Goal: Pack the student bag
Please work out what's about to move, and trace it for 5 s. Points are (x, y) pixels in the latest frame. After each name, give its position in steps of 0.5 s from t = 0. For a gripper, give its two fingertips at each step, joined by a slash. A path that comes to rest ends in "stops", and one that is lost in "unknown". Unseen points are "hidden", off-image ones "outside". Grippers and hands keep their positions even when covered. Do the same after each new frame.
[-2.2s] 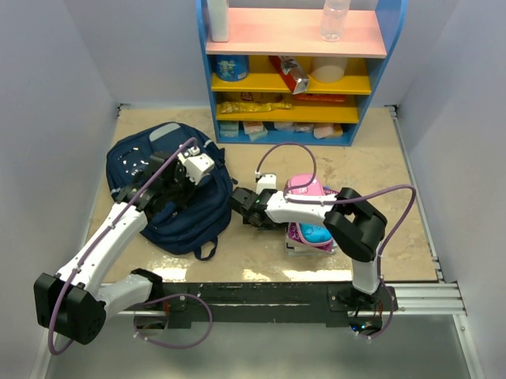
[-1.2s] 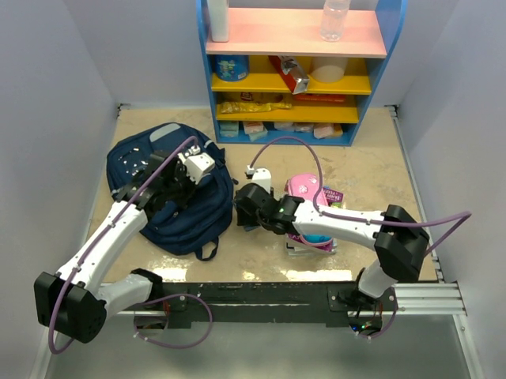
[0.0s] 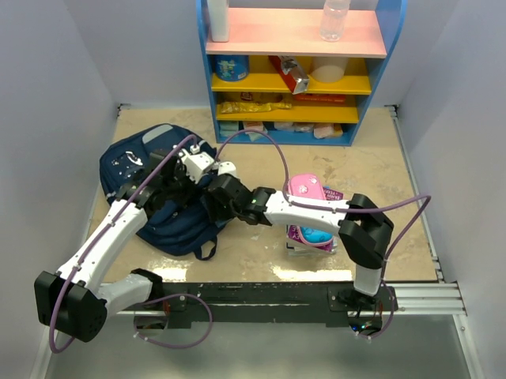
small teal wallet: (214, 208) (213, 199) (217, 195) (223, 202) (221, 205) (218, 207) (216, 208) (214, 209) (213, 208) (206, 208) (205, 204)
right gripper: (212, 220)/(206, 197) (215, 216)/(212, 189) (221, 215)/(218, 185) (223, 215)/(220, 187) (217, 214)/(214, 187) (212, 212)/(211, 186) (208, 211)/(208, 184) (207, 209)/(209, 183) (209, 206)/(214, 181) (214, 202)/(220, 186) (227, 194)/(230, 184)

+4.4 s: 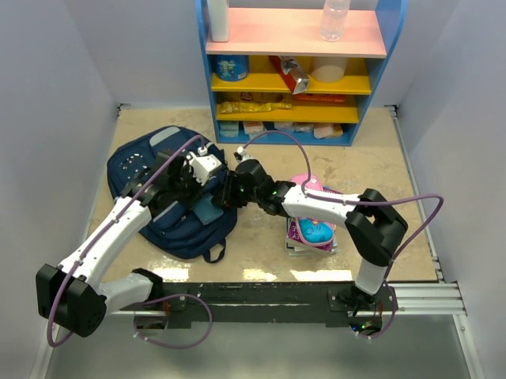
navy blue backpack: (172, 191) (175, 192) (176, 192) (176, 192) (176, 192) (179, 193) (186, 197) stops
left gripper: (189, 208)/(194, 203) (190, 207)/(195, 202) (191, 206)/(195, 201) (191, 206)/(195, 201) (191, 206)/(195, 201) (192, 207)/(197, 202) (196, 208)/(202, 204) (197, 208)/(202, 204) (188, 200)/(202, 191) (172, 207)/(185, 199) (168, 210)/(181, 202)
right gripper: (213, 203)/(219, 186) (226, 195)/(229, 185) (232, 192)/(233, 188) (208, 217)/(209, 213) (198, 204)/(199, 200) (201, 201)/(203, 197) (217, 198)/(219, 194) (216, 200)/(218, 196) (224, 219)/(222, 211) (199, 241)/(194, 221) (193, 246)/(185, 226)

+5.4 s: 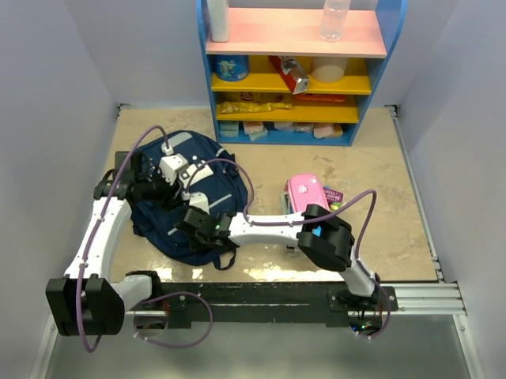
navy blue backpack: (184, 197) (184, 197) (184, 197) (184, 197) (183, 197) (183, 196) (183, 195) (183, 194) (182, 190) (182, 185) (181, 184)
left gripper: (168, 211)/(181, 202) (161, 215)/(177, 206) (151, 224)/(168, 214) (149, 223)/(166, 212) (149, 223)/(166, 211) (149, 223)/(167, 212) (153, 238)/(170, 227) (155, 250)/(174, 239) (159, 243)/(173, 236) (161, 237)/(171, 231) (160, 230)/(169, 224)
right gripper: (192, 248)/(181, 231) (196, 237)/(187, 221) (192, 233)/(185, 216) (184, 243)/(175, 225) (184, 244)/(173, 229) (189, 243)/(178, 230) (191, 234)/(183, 224) (197, 227)/(191, 219) (207, 230)/(201, 219) (213, 231)/(208, 217) (200, 221)/(197, 204)

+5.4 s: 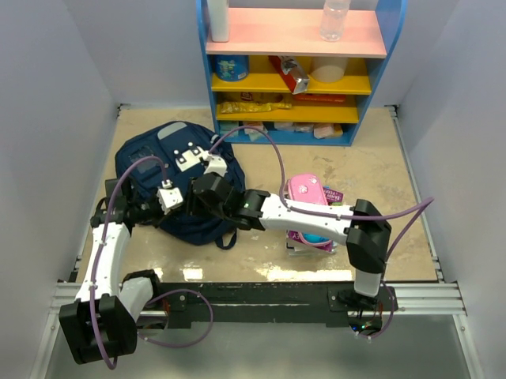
right gripper: (191, 214)/(189, 194) (192, 215)/(191, 198) (195, 217)/(195, 203) (195, 217)/(194, 204) (195, 216)/(194, 205) (198, 216)/(196, 205) (198, 217)/(195, 206) (194, 216)/(190, 205) (196, 217)/(191, 205) (212, 211)/(208, 199) (214, 211)/(212, 193)

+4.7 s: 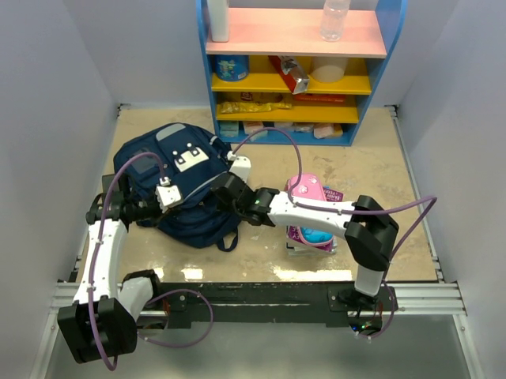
navy blue backpack: (179, 185) (179, 185) (179, 185) (179, 185) (179, 185) (181, 186) (181, 186) (184, 188) (189, 191) (181, 198) (176, 204)
left gripper: (157, 223)/(165, 216) (157, 223)/(165, 216) (157, 223)/(165, 216) (157, 223)/(165, 216) (157, 224)/(166, 217) (158, 224)/(167, 218) (158, 225)/(167, 219) (163, 225)/(175, 217) (182, 226)/(201, 213) (198, 231)/(217, 221) (195, 237)/(209, 229)
right gripper: (219, 208)/(215, 197) (210, 213)/(209, 190) (208, 218)/(204, 196) (210, 223)/(203, 202) (215, 220)/(209, 203) (226, 211)/(223, 202) (238, 198)/(236, 192) (243, 193)/(241, 187) (246, 200)/(244, 193) (237, 213)/(235, 206) (231, 224)/(228, 218)

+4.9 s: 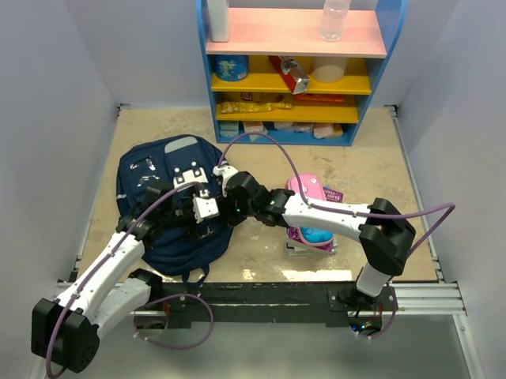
left gripper: (198, 238)/(213, 230) (189, 233)/(198, 227) (186, 233)/(195, 228) (183, 237)/(191, 232) stops
right gripper: (231, 224)/(228, 218) (232, 225)/(228, 219) (227, 213)/(221, 204) (220, 195)/(212, 175) (232, 188)/(232, 167) (233, 195)/(234, 174) (222, 196)/(224, 181) (219, 191)/(222, 182) (222, 193)/(222, 184) (226, 193)/(225, 183) (227, 195)/(224, 185)

